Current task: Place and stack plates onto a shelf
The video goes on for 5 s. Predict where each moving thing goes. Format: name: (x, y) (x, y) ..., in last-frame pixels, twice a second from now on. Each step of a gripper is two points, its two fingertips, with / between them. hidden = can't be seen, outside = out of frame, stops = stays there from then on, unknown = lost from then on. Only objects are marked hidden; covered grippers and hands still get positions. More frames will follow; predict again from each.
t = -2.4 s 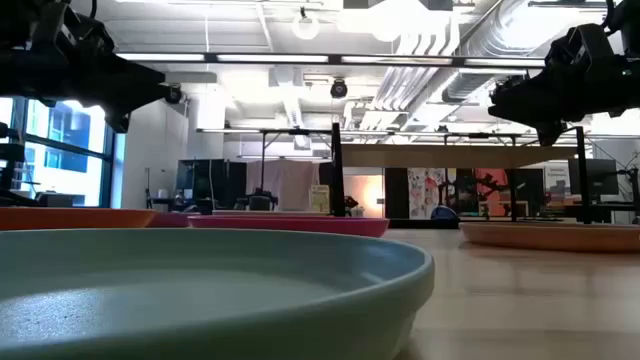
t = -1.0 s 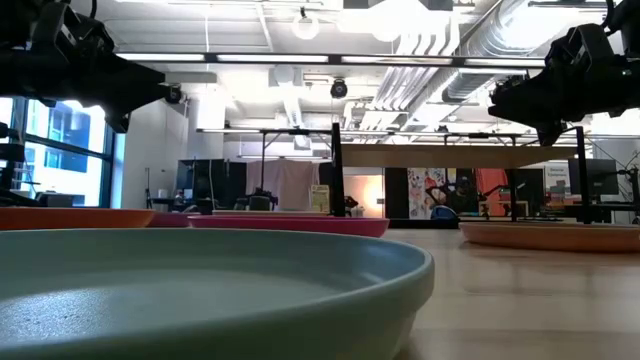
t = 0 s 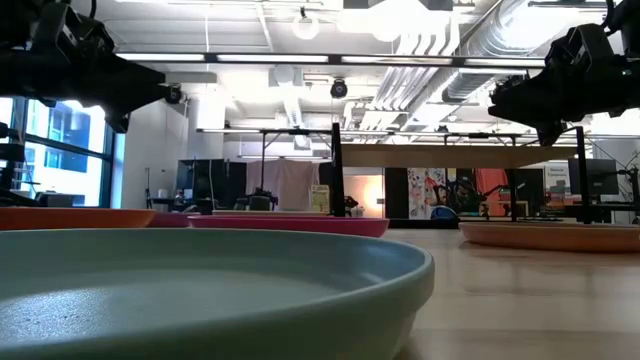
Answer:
robot's left gripper: (171, 90)/(167, 80) (171, 60)/(166, 47) (163, 37)/(161, 23) (157, 25)/(154, 10) outside outside outside (201, 22)/(202, 8) (204, 56)/(206, 43) (209, 77)/(211, 65) (209, 77)/(210, 64)
robot's right gripper: (492, 103)/(489, 111) (492, 103)/(489, 111) (492, 103)/(489, 111) (491, 85)/(488, 95) outside/(506, 12) outside outside/(497, 7) (489, 47)/(493, 61) (494, 116)/(501, 125) (512, 181)/(520, 185) (513, 224)/(520, 224)

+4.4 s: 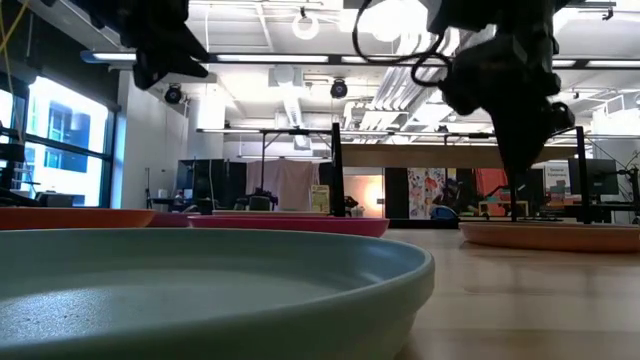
orange plate: (553, 237) (553, 237) (553, 237) (553, 237) (558, 226) (543, 182) (518, 120) (498, 112) (477, 103) (480, 115) (494, 135)
robot's right gripper: (512, 170)/(519, 175) (512, 217)/(519, 218) (509, 238)/(516, 237) (519, 245)/(522, 244) (533, 235)/(533, 235) (507, 159)/(507, 159) (483, 65)/(483, 65) (437, 44)/(437, 44) (442, 66)/(442, 66) (486, 111)/(486, 111) (487, 131)/(487, 131)

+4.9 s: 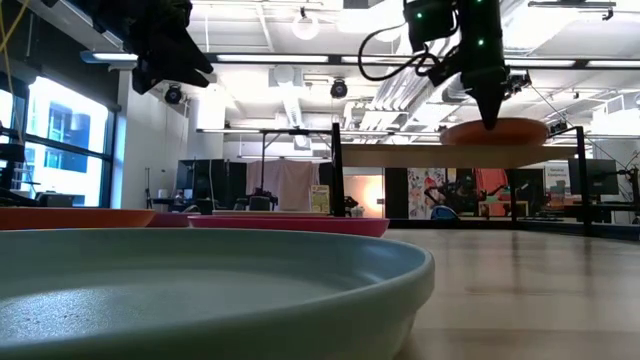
pale green plate: (170, 298) (170, 298) (170, 298) (170, 298) (170, 298) (170, 298) (170, 298) (170, 298) (170, 298) (174, 298) (196, 301)
robot's left gripper: (209, 83)/(212, 73) (209, 83)/(212, 73) (209, 83)/(212, 73) (208, 82)/(211, 70) (146, 114)/(150, 101) (75, 84)/(67, 62) (0, 117)/outside outside outside outside outside
robot's right gripper: (490, 130)/(490, 130) (487, 135)/(487, 135) (482, 136)/(482, 135) (465, 106)/(468, 107) (460, 75)/(463, 79) (459, 56)/(464, 61) (451, 30)/(457, 37) stops

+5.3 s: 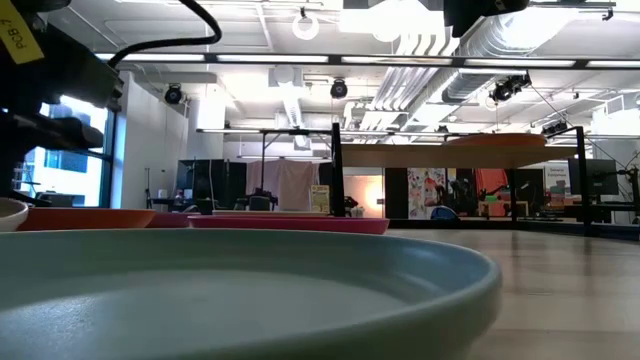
beige plate: (5, 215) (36, 173) (154, 124) (293, 73) (329, 69) (330, 76) (334, 79) (341, 81) (355, 86) (397, 86) (428, 69)
robot's left gripper: outside (61, 152)/(60, 152) (197, 114)/(197, 114) (272, 87)/(272, 87) (287, 85)/(287, 85) (286, 85)/(286, 85) (286, 86)/(287, 85) (288, 86)/(290, 84) (292, 90)/(298, 81) (301, 65)/(309, 51) (266, 28)/(270, 13)
robot's right gripper: (450, 29)/(456, 37) (452, 29)/(456, 37) (461, 32)/(463, 40) (437, 30)/(440, 40) (403, 38)/(412, 49) (396, 66)/(404, 72) (400, 69)/(401, 69) (406, 71)/(406, 71) (417, 75)/(417, 75) (440, 69)/(441, 69) (468, 57)/(468, 57)

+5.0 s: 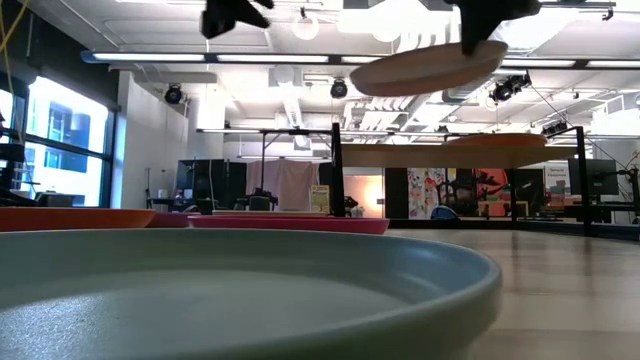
beige plate: (428, 69) (439, 70) (450, 76) (455, 96) (469, 104) (479, 110) (483, 120) (487, 130) (489, 134) stops
robot's left gripper: (266, 28)/(270, 13) (228, 38)/(230, 26) (231, 45)/(233, 37) (231, 46)/(233, 38) (232, 46)/(233, 39) (232, 51)/(233, 45) (231, 54)/(233, 48) (231, 56)/(233, 51) (231, 56)/(233, 51) (231, 57)/(232, 51) (201, 74)/(202, 68)
robot's right gripper: (468, 57)/(468, 57) (481, 57)/(481, 57) (496, 65)/(496, 65) (500, 77)/(500, 77) (522, 99)/(522, 99) (533, 115)/(533, 115) (536, 120)/(536, 120) (534, 126)/(534, 126) (530, 125)/(538, 127) (521, 114)/(533, 118) (499, 84)/(509, 92)

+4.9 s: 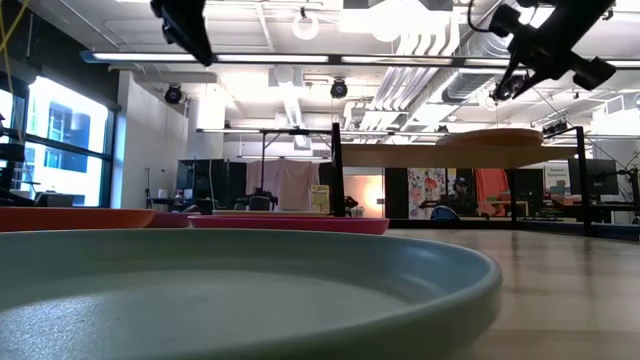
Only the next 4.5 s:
beige plate: hidden hidden hidden hidden hidden hidden hidden (638, 242) (637, 243) (626, 223)
robot's left gripper: (209, 66)/(210, 61) (164, 106)/(164, 100) (137, 115)/(137, 109) (147, 104)/(147, 95) (145, 103)/(145, 94) (149, 104)/(153, 96) (165, 100)/(171, 91) (174, 97)/(181, 87) stops
robot's right gripper: (499, 89)/(509, 96) (492, 65)/(503, 75) (537, 68)/(547, 81) (612, 108)/(613, 121) outside/(636, 196) outside/(621, 220) outside outside outside outside

